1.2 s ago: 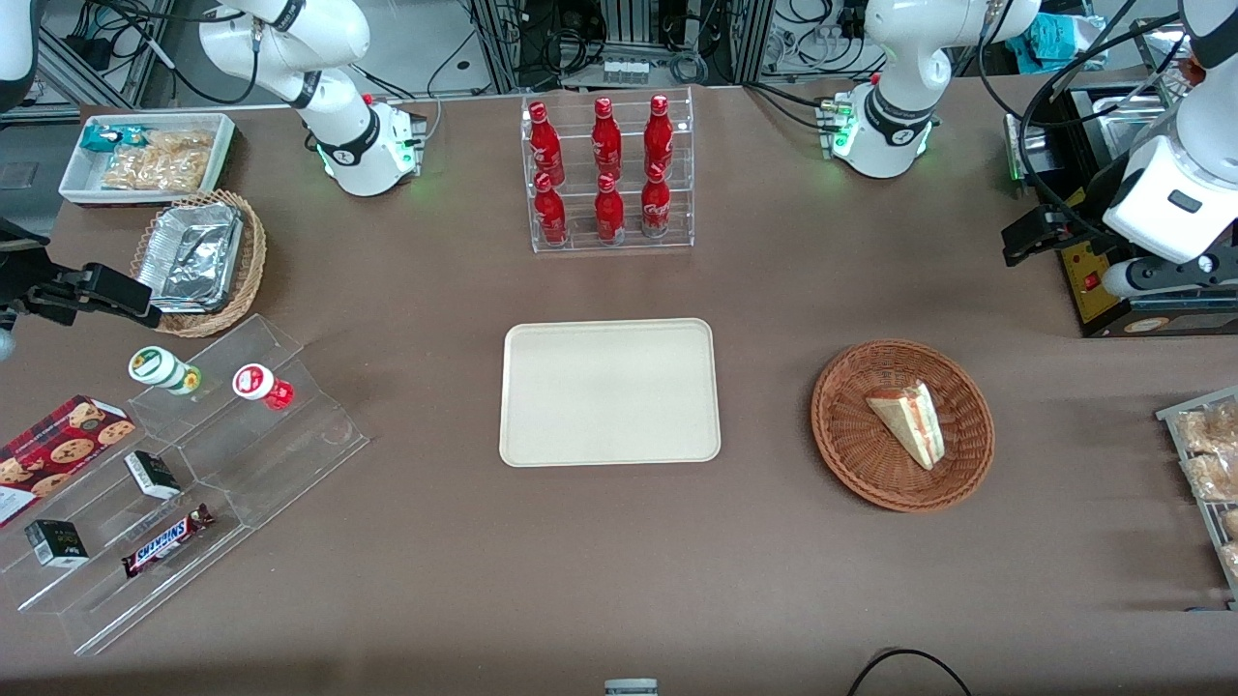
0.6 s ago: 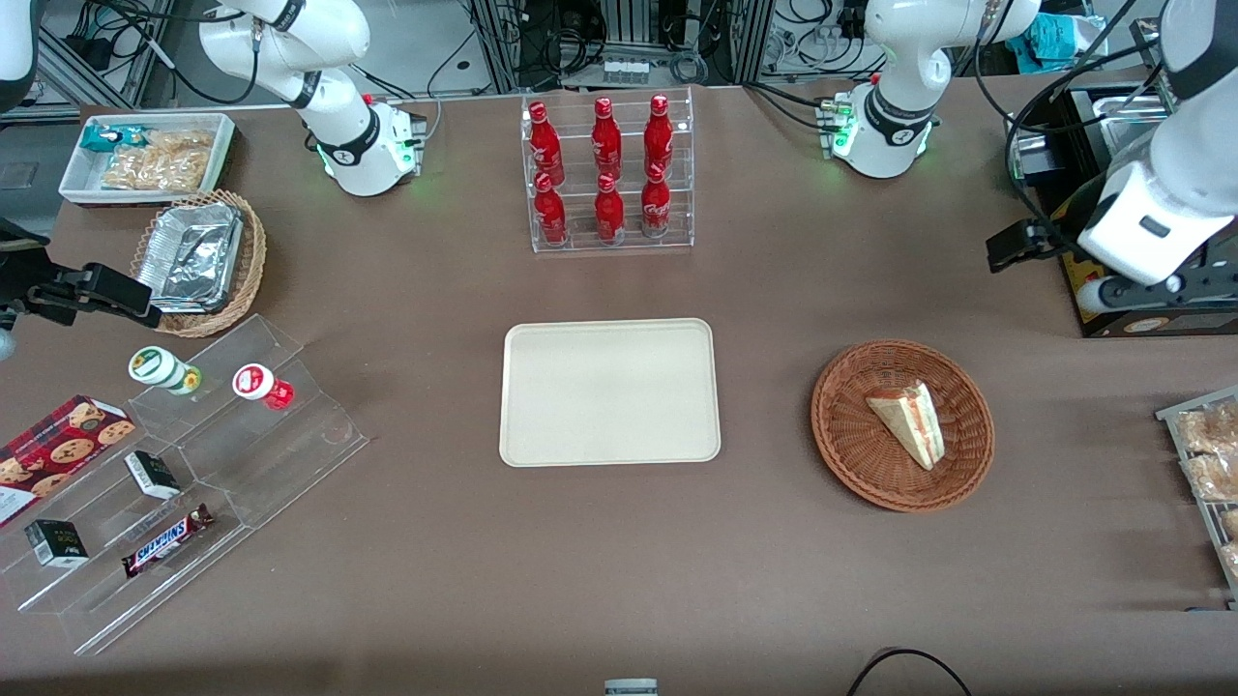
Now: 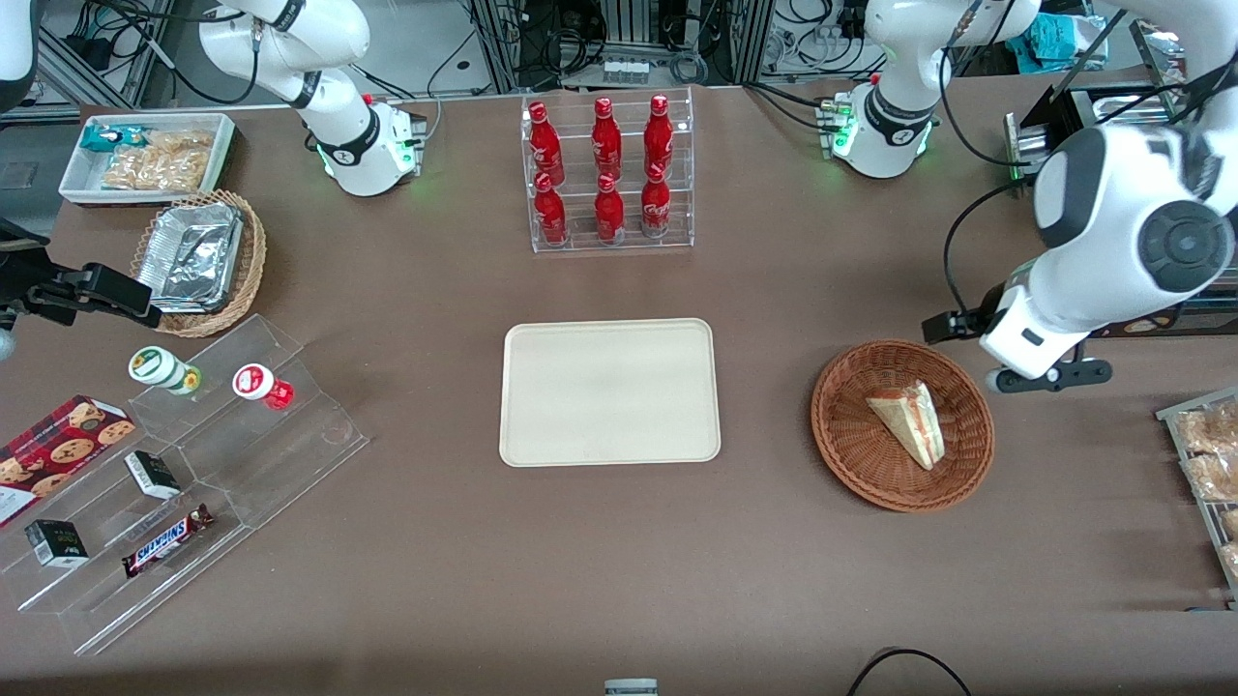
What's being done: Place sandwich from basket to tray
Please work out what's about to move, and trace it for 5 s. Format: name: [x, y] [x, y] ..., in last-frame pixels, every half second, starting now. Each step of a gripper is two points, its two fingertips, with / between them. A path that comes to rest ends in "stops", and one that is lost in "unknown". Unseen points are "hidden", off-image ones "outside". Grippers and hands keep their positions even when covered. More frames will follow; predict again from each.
triangular sandwich: [909, 421] [909, 421] [909, 421] [909, 421] [911, 419] [908, 403] [835, 395] [739, 396] [661, 391] [616, 389] [615, 390]
gripper: [933, 337]/[996, 329] [918, 383]/[969, 363] [910, 418]/[947, 385] [898, 423]/[932, 388] [901, 416]/[918, 397] [916, 392]/[923, 386] [841, 369]/[849, 367] [710, 374]/[718, 373] [631, 362]/[639, 361] [614, 368]/[621, 367] [593, 374]/[632, 367]

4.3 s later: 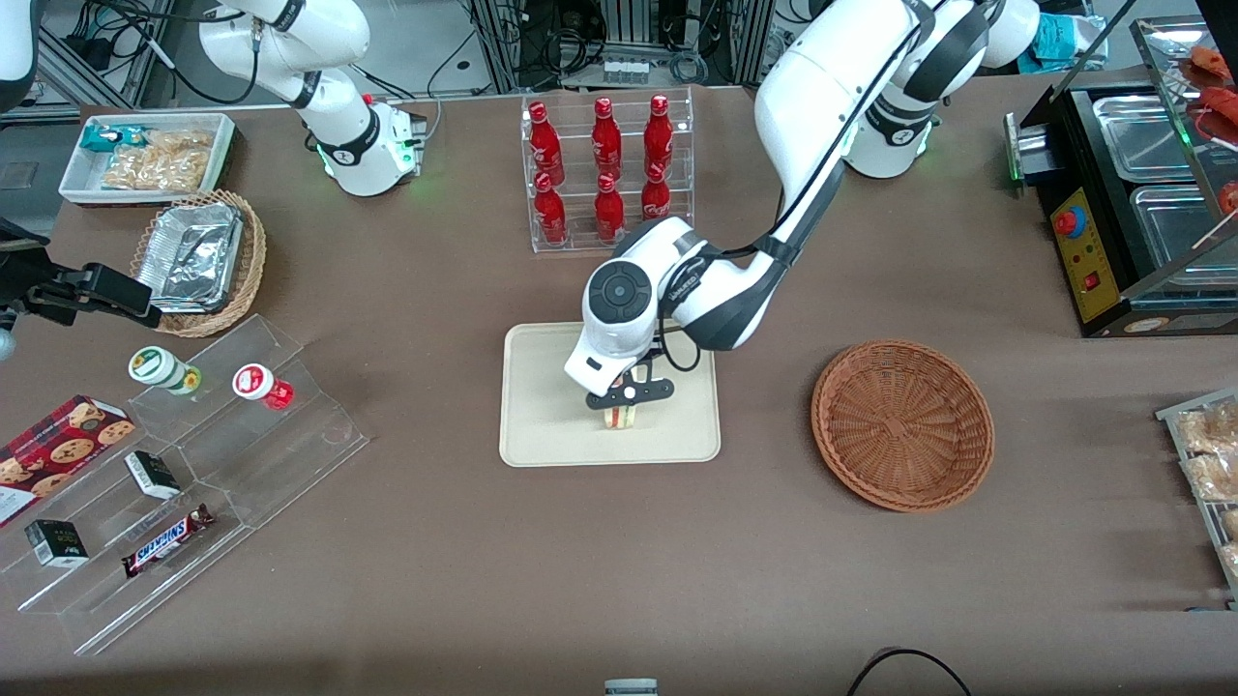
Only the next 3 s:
gripper: [618, 366]/[626, 365] [604, 372]/[627, 367] [576, 368]/[629, 360] [623, 369]/[678, 350] [733, 366]/[790, 345] [843, 335]/[904, 317] [927, 296]/[996, 286]

